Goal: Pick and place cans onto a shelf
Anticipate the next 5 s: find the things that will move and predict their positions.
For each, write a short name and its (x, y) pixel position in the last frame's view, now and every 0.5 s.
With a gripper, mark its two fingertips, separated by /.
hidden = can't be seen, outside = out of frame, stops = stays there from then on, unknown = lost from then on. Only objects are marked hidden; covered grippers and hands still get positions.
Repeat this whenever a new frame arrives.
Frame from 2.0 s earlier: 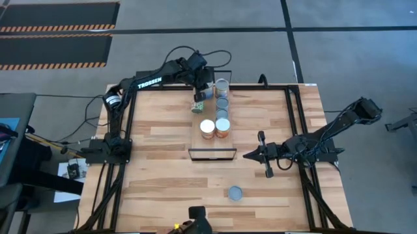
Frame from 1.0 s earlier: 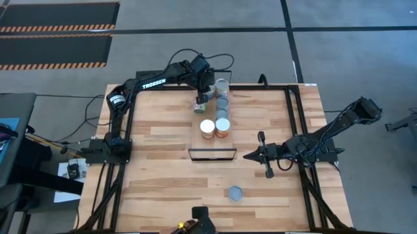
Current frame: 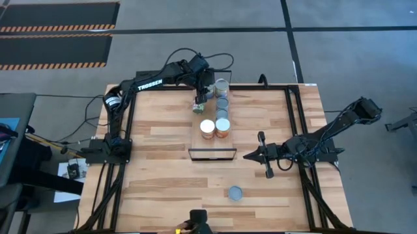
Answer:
green-labelled can: (198, 107) (197, 106) (197, 106) (197, 106) hidden hidden hidden hidden (188, 98) (200, 101) (205, 102)
robot's left gripper: (209, 87)/(209, 91) (205, 86)/(205, 90) (196, 99)/(196, 100) (193, 98)/(195, 109) (199, 100)/(200, 107) (199, 105)/(199, 105) (178, 103)/(178, 104) (173, 105)/(174, 111) (184, 102)/(184, 102) (202, 105)/(202, 105) (207, 104)/(207, 104)

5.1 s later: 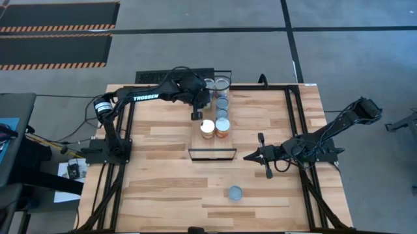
short silver-topped can: (235, 193) (235, 193) (235, 193) (235, 193) (235, 193) (235, 193) (228, 188) (209, 180) (200, 181) stops
robot's left gripper: (206, 105)/(206, 105) (208, 106)/(208, 106) (209, 101)/(209, 103) (210, 101)/(210, 102) (193, 121)/(193, 121) (180, 131)/(180, 131) (180, 130)/(180, 131) (180, 131)/(180, 131) (180, 131)/(180, 131) (180, 133)/(180, 133) (178, 150)/(178, 150)
robot's right gripper: (244, 159)/(244, 158) (244, 159)/(244, 159) (244, 159)/(244, 159) (245, 162)/(244, 161) (243, 170)/(242, 169) (240, 201)/(238, 194) (232, 199)/(231, 198) (209, 186)/(209, 185) (202, 189)/(201, 187) (201, 192)/(199, 185) (216, 189)/(216, 189)

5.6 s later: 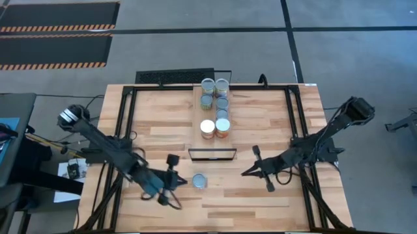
short silver-topped can: (199, 181) (199, 181) (197, 181) (198, 165) (200, 140) (202, 114) (203, 110) (204, 110) (204, 111) stops
robot's left gripper: (187, 182)/(187, 182) (199, 186)/(198, 191) (196, 186)/(196, 187) (190, 167)/(190, 167) (186, 104)/(186, 104) (201, 107)/(201, 107) (207, 106)/(207, 106) (201, 113)/(201, 113) (204, 116)/(204, 116) stops
robot's right gripper: (242, 175)/(242, 175) (243, 173)/(243, 172) (243, 173)/(243, 172) (242, 165)/(242, 165) (238, 122)/(238, 122) (237, 107)/(237, 106) (237, 104)/(237, 104) (237, 104)/(237, 104) stops

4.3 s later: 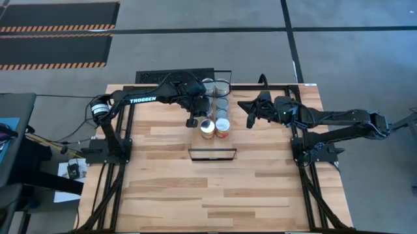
robot's left gripper: (206, 115)/(206, 115) (206, 117)/(206, 117) (206, 116)/(205, 119) (204, 107)/(204, 109) (198, 113)/(198, 113) (200, 111)/(200, 111) (198, 103)/(198, 103) (201, 102)/(201, 102) (189, 104)/(189, 104) (172, 110)/(172, 110) (164, 113)/(164, 113)
robot's right gripper: (238, 103)/(238, 102) (238, 101)/(238, 101) (238, 101)/(238, 101) (238, 101)/(238, 101) (238, 102)/(238, 101) (238, 102)/(238, 101) (236, 105)/(236, 105) (236, 104)/(236, 104) (244, 104)/(244, 104) (257, 105)/(257, 105) (257, 107)/(257, 107)

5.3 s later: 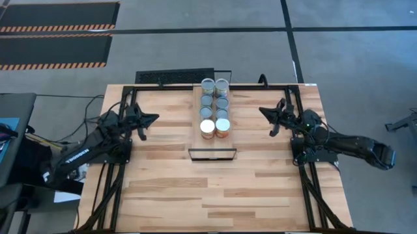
robot's left gripper: (160, 116)/(160, 116) (158, 115)/(158, 115) (154, 109)/(154, 109) (154, 109)/(154, 109) (156, 112)/(156, 112) stops
robot's right gripper: (259, 108)/(259, 108) (257, 112)/(257, 112) (256, 118)/(256, 118) (258, 119)/(258, 118) (263, 123)/(263, 122) stops

